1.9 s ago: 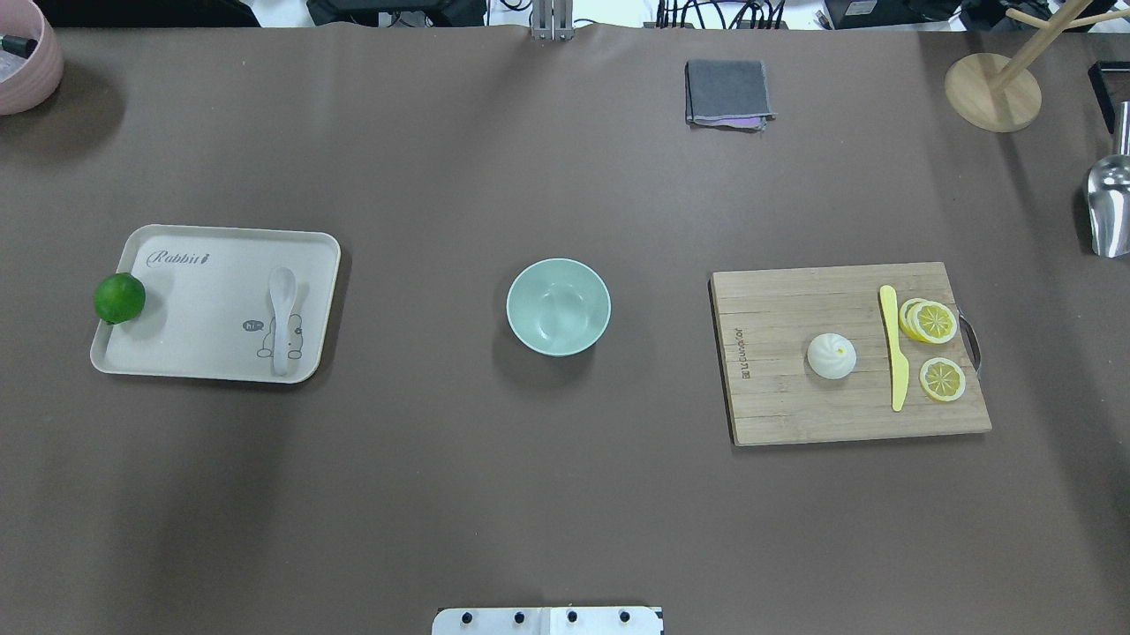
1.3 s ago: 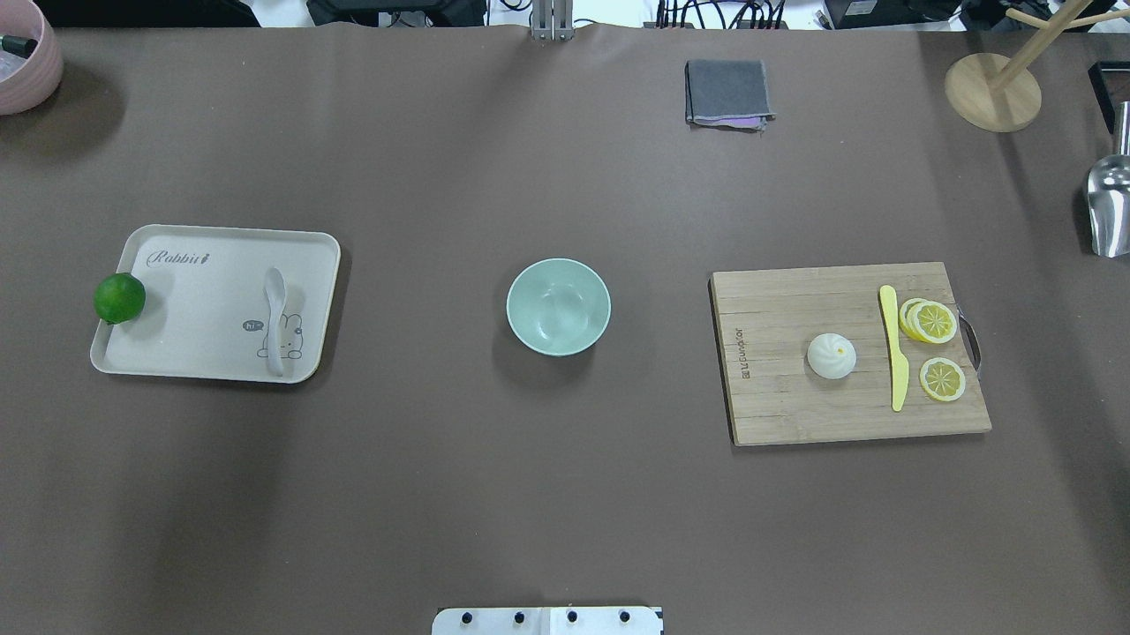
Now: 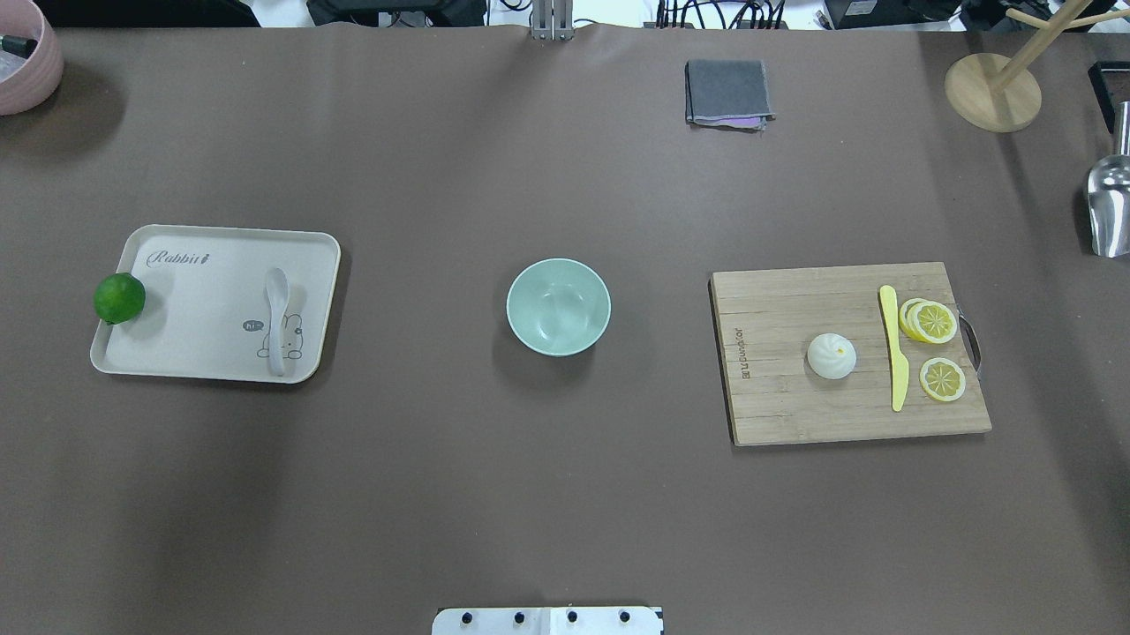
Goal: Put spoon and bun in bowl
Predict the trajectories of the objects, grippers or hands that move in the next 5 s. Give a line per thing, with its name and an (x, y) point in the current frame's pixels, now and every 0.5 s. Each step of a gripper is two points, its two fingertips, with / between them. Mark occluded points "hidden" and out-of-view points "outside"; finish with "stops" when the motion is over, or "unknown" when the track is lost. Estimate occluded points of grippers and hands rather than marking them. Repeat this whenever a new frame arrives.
robot's left gripper: outside outside outside (64, 191)/(135, 192) (209, 241)/(277, 236) (238, 271)/(305, 270) (255, 302)/(319, 304) (265, 315)/(312, 318) (267, 319)/(301, 320) (269, 321)/(300, 323) (275, 326)/(295, 327)
robot's right gripper: outside outside outside outside outside outside (1042, 209)/(1108, 215) (991, 202)/(1056, 210) (963, 207)/(1028, 216) (948, 212)/(1013, 220) (938, 215)/(1003, 223)

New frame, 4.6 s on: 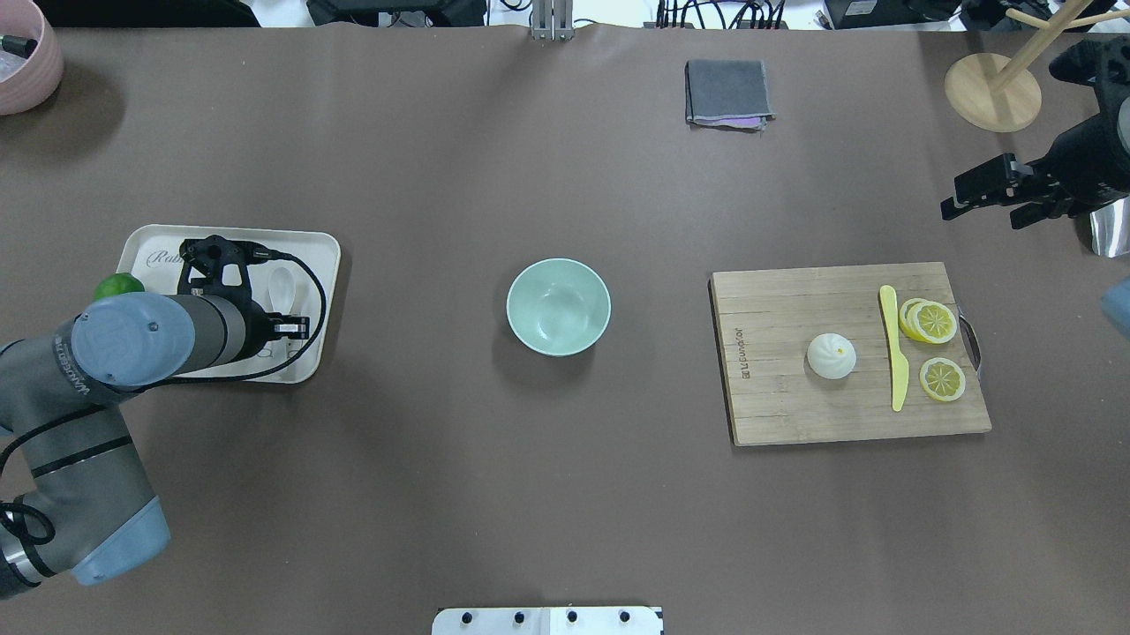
white ceramic spoon: (279, 317) (287, 307) (307, 282) (371, 240) (413, 226) (426, 226) (431, 230) (458, 249) (509, 300) (537, 316) (547, 316)
white steamed bun: (832, 356) (832, 356) (832, 356) (832, 356) (832, 356) (832, 356) (826, 356) (805, 314) (779, 268) (752, 250) (719, 243)
robot's left gripper: (271, 322)/(299, 323) (277, 326)/(294, 327) (297, 303)/(310, 304) (371, 252)/(384, 252) (412, 241)/(425, 240) (425, 241)/(438, 240) (427, 242)/(440, 242) (453, 259)/(466, 259) (509, 319)/(522, 320) (537, 324)/(552, 325) (497, 303)/(561, 309)
robot's right gripper: (945, 213)/(1010, 220) (937, 216)/(1002, 223) (913, 220)/(979, 226) (827, 276)/(894, 277) (815, 326)/(881, 323) (812, 349)/(871, 345) (816, 357)/(842, 355) (798, 316)/(816, 315) (775, 263)/(785, 263) (753, 246)/(763, 246) (712, 240)/(722, 240)

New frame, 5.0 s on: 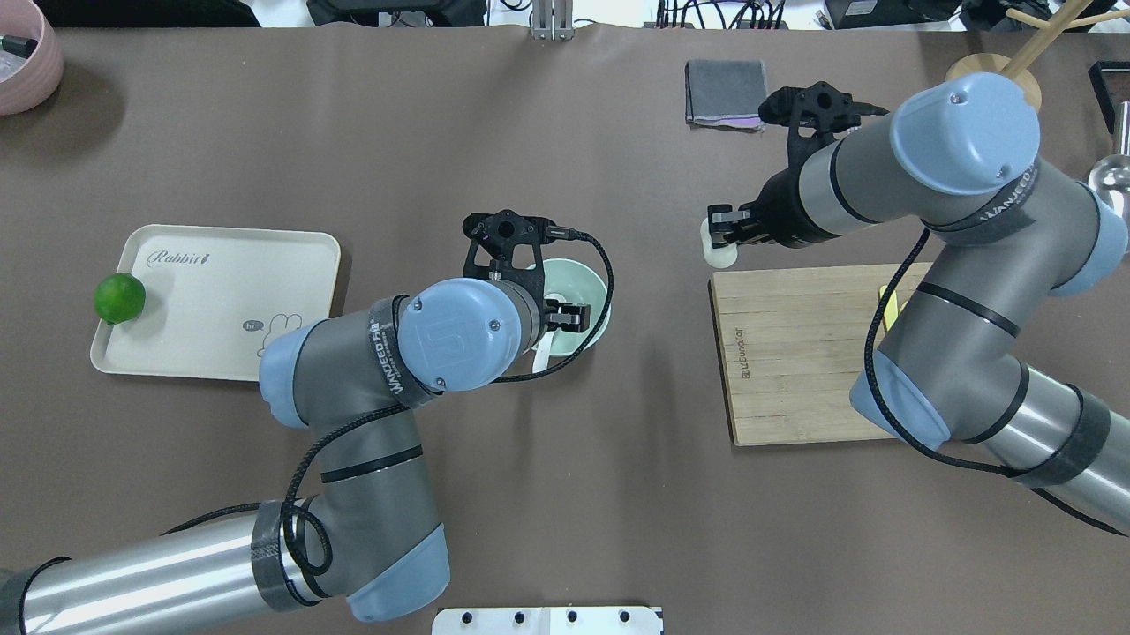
white steamed bun: (719, 243) (602, 258) (557, 280) (557, 293) (567, 302) (577, 310) stops
robot's left gripper: (497, 303)/(561, 309) (350, 208)/(420, 230) (235, 154)/(304, 184) (228, 150)/(296, 179) (211, 125)/(281, 154) (150, 103)/(224, 128) outside outside outside outside outside
robot's right gripper: (712, 240)/(722, 240) (583, 252)/(593, 252) (554, 274)/(564, 274) (540, 284)/(580, 284) (582, 262)/(648, 256) (797, 208)/(858, 189) (1073, 204)/outside outside outside outside outside

